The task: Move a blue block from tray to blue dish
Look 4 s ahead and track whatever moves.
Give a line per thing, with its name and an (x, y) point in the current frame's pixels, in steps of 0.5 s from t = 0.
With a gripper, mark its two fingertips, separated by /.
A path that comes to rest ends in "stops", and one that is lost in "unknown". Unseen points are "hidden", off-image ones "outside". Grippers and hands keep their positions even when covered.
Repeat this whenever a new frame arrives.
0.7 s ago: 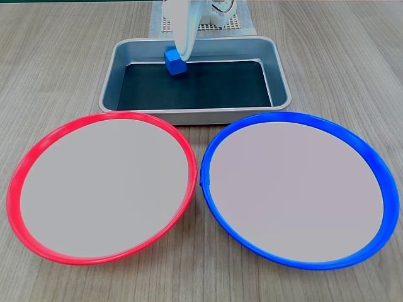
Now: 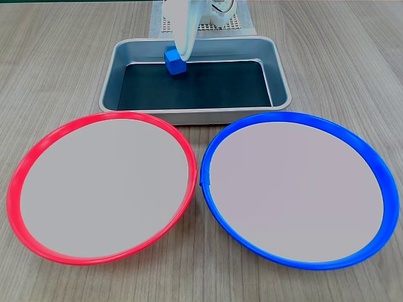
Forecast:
blue block: (175, 62) (175, 62) (175, 62) (175, 62) (175, 62) (207, 63) (265, 119) (307, 203) (306, 202)
white gripper: (183, 59)/(185, 60) (176, 44)/(180, 48) (169, 29)/(175, 35) (166, 39)/(183, 53) (169, 57)/(186, 69) (200, 57)/(214, 69) (236, 68)/(254, 75) (219, 65)/(233, 65) (178, 31)/(180, 33)

